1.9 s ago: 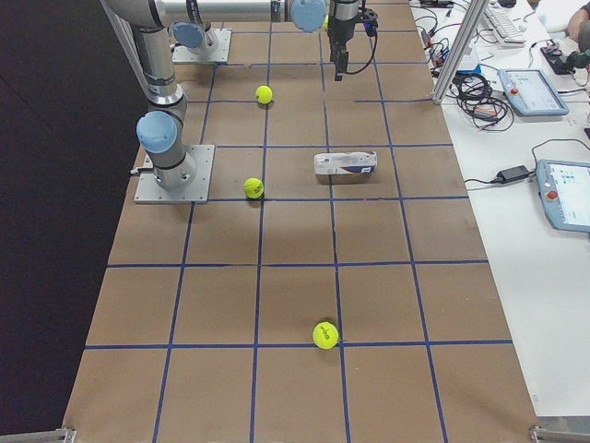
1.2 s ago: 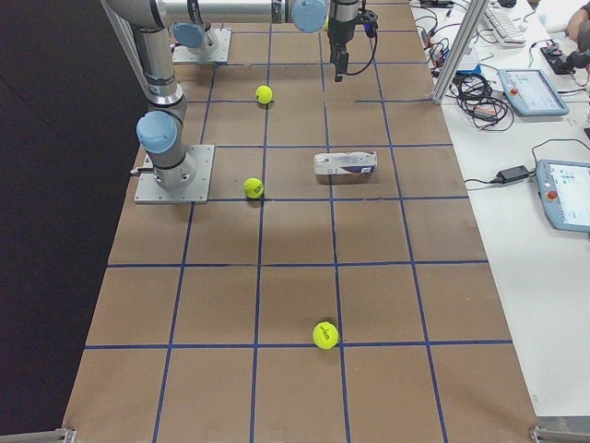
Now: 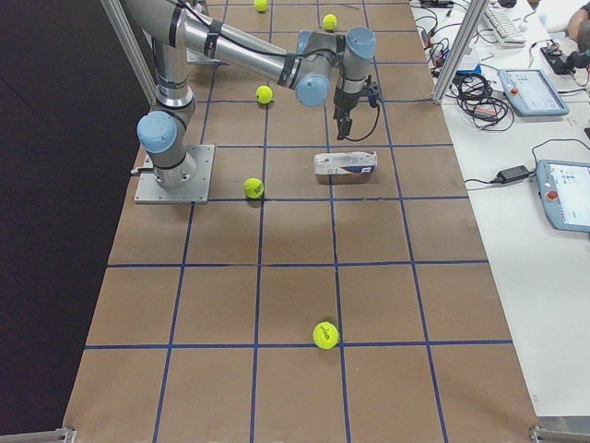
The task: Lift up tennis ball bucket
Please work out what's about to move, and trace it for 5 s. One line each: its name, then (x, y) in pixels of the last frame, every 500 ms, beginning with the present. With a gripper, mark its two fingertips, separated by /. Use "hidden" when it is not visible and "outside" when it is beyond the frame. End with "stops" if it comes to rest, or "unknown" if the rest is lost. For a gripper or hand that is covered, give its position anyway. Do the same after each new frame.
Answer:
white tennis ball can: (346, 163) (346, 163) (346, 163) (346, 163) (347, 162) (351, 139) (357, 114) (361, 94) (362, 87) (362, 90) (361, 93)
robot's right gripper: (337, 120)/(340, 139) (343, 139)/(349, 158) (345, 148)/(350, 167) (345, 153)/(350, 171) (346, 155)/(350, 169) (356, 140)/(362, 153) (361, 99)/(374, 107) (356, 81)/(372, 84) (358, 79)/(374, 78) (353, 89)/(369, 87) (350, 83)/(372, 80)

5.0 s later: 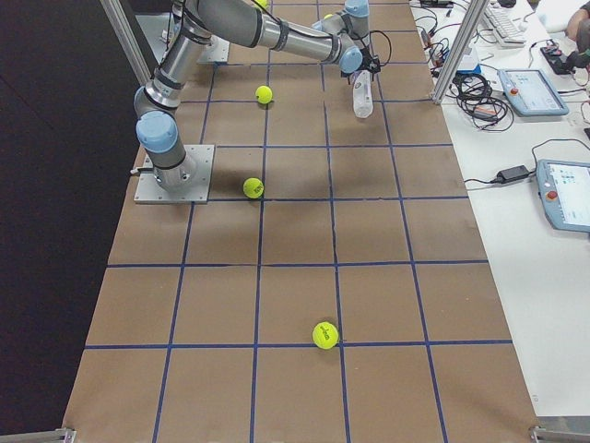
white tennis ball can: (361, 93) (361, 93) (361, 93) (361, 93) (361, 93) (361, 93) (361, 93) (361, 93) (364, 84) (366, 70) (362, 56)
robot's left gripper: outside outside outside (348, 30)/(352, 31) (350, 54)/(352, 52) (356, 65)/(358, 60) (357, 70)/(361, 65) (358, 73)/(362, 70) (361, 70)/(361, 69) (365, 45)/(366, 44) (364, 38)/(364, 38)
robot's right gripper: (350, 83)/(372, 80) (362, 64)/(384, 66) (361, 61)/(381, 71) (342, 59)/(357, 74) (323, 71)/(333, 88) (316, 75)/(323, 93) (318, 76)/(321, 94) (320, 72)/(320, 91) (320, 71)/(319, 89) (319, 67)/(317, 85) (318, 66)/(316, 83)

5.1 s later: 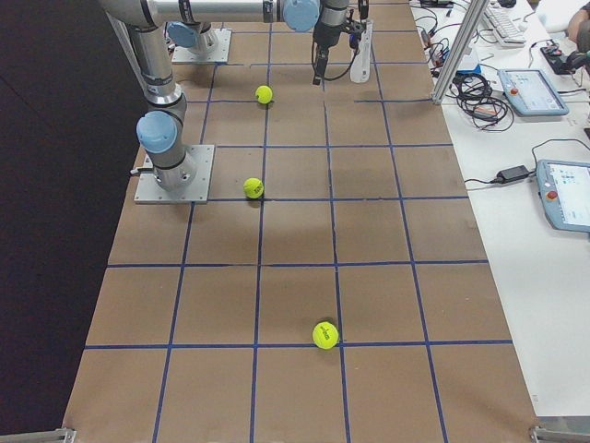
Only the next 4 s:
robot's left gripper: (362, 30)/(362, 30) (360, 25)/(359, 26) (367, 38)/(366, 39) (366, 40)/(365, 43) (365, 20)/(361, 34) outside outside outside outside

